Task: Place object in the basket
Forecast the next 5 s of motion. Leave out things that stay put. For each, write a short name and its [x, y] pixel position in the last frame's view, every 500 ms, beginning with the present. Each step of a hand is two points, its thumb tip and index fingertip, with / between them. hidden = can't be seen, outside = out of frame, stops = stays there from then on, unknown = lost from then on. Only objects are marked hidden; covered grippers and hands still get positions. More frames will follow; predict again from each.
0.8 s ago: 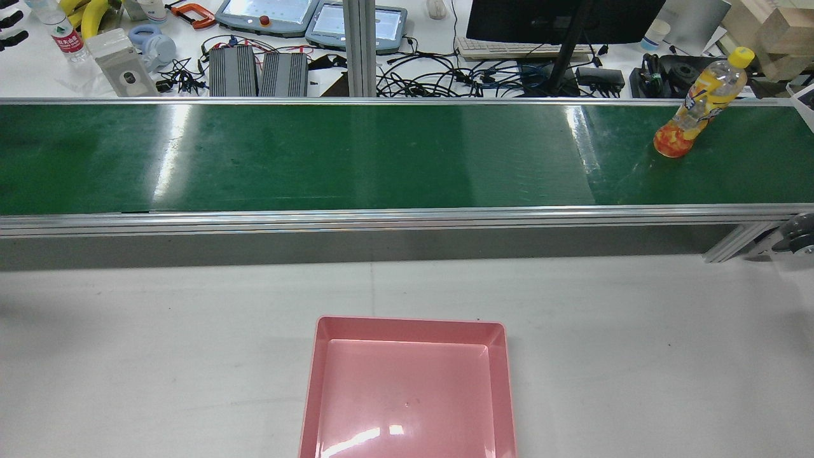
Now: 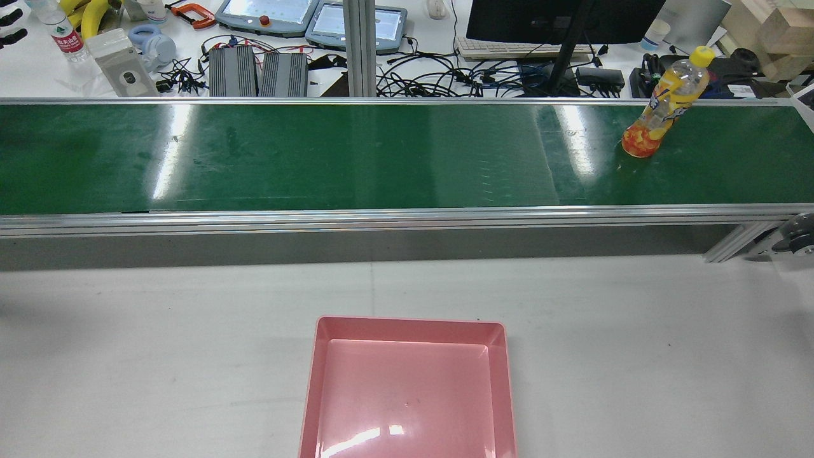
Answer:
orange drink bottle with yellow cap: [668, 103] [642, 102] [617, 102] [590, 102] [565, 102] [540, 101] [514, 100] [488, 100] [461, 100] [434, 100] [407, 100]

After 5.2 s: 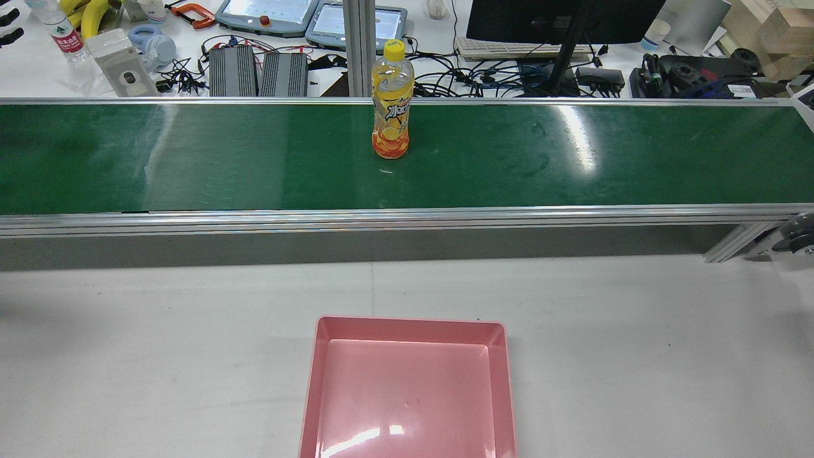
orange drink bottle with yellow cap: [393, 99] [363, 99] [334, 99] [304, 99] [275, 99] [249, 100] [239, 101] [261, 106] [328, 148] [386, 257] [403, 329]
black and white five-fingered robot hand: [0, 70]/[14, 0] [14, 78]/[45, 5] [75, 93]/[110, 18] [139, 99]/[176, 25] [186, 110]/[220, 32] [232, 120]/[262, 46] [266, 120]/[285, 80] [284, 120]/[291, 109] [347, 170]/[360, 159] [397, 292]/[421, 263] [418, 380]/[465, 291]

